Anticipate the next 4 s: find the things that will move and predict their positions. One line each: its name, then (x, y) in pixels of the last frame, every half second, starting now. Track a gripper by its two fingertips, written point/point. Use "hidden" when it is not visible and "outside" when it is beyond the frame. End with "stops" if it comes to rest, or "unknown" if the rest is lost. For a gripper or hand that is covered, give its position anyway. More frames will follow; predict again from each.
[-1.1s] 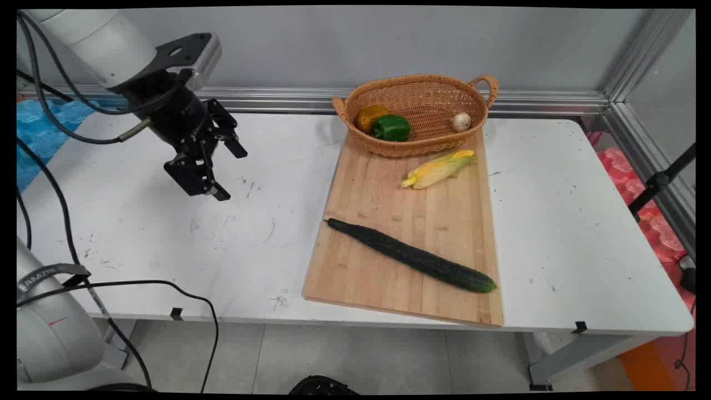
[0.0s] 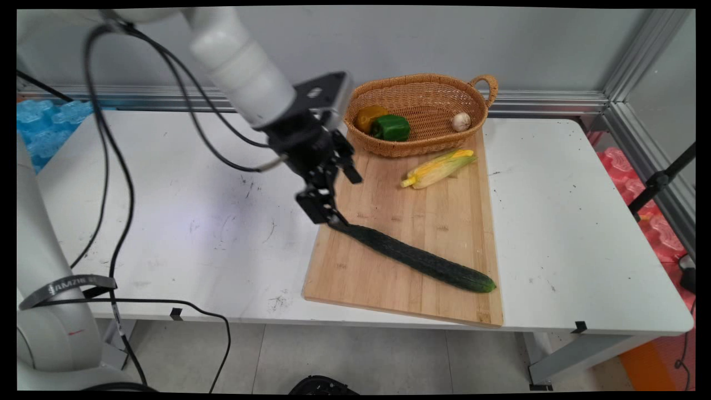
green cucumber: (416, 258) (416, 258) (416, 258) (418, 253) (424, 237) (423, 173) (423, 107) (433, 76) (437, 74)
black robot gripper: (341, 228)/(358, 182) (373, 250)/(390, 209) (396, 264)/(409, 229) (408, 260)/(415, 241) (416, 244)/(421, 228) (419, 183)/(422, 167) (422, 117)/(422, 101) (432, 89)/(429, 73) (437, 86)/(435, 70)

